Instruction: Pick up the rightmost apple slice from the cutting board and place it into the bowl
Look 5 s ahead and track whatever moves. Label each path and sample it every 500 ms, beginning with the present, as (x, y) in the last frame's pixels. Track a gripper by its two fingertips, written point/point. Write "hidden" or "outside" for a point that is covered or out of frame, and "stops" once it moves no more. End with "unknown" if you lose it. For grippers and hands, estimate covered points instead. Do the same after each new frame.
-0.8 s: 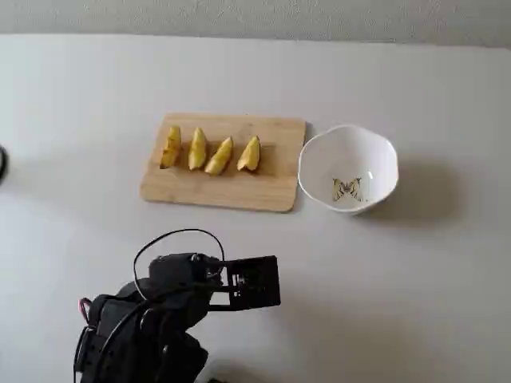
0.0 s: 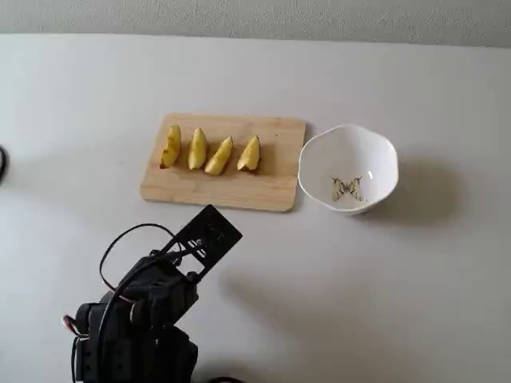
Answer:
yellow apple slice: (250, 155) (250, 155) (250, 155) (250, 155) (250, 155) (250, 155) (252, 156) (253, 157) (250, 155) (278, 143) (329, 124)
black robot gripper: (169, 302)/(165, 297) (201, 252)/(192, 245) (232, 203)/(219, 194) (263, 153)/(246, 143) (265, 158)/(245, 147) (267, 163)/(245, 151) (265, 166)/(244, 154) (260, 165)/(243, 154) (256, 162)/(241, 153) (278, 152)/(269, 139) (319, 136)/(318, 118)

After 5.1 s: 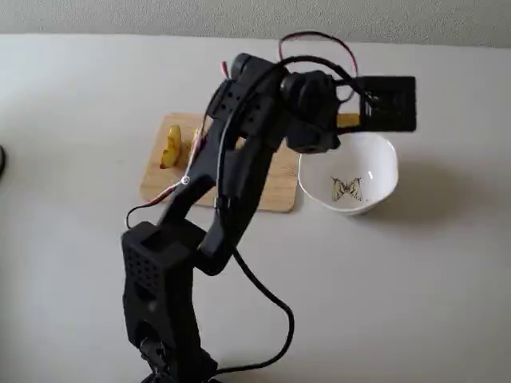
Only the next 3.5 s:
yellow apple slice: (339, 120) (344, 146) (350, 171) (353, 187) stops
black robot gripper: (327, 132)/(327, 114) (283, 118)/(283, 100) (239, 103)/(238, 85) (205, 138)/(204, 122) (188, 246)/(186, 235) (179, 312)/(177, 304) (182, 313)/(182, 306) (186, 314)/(186, 307)

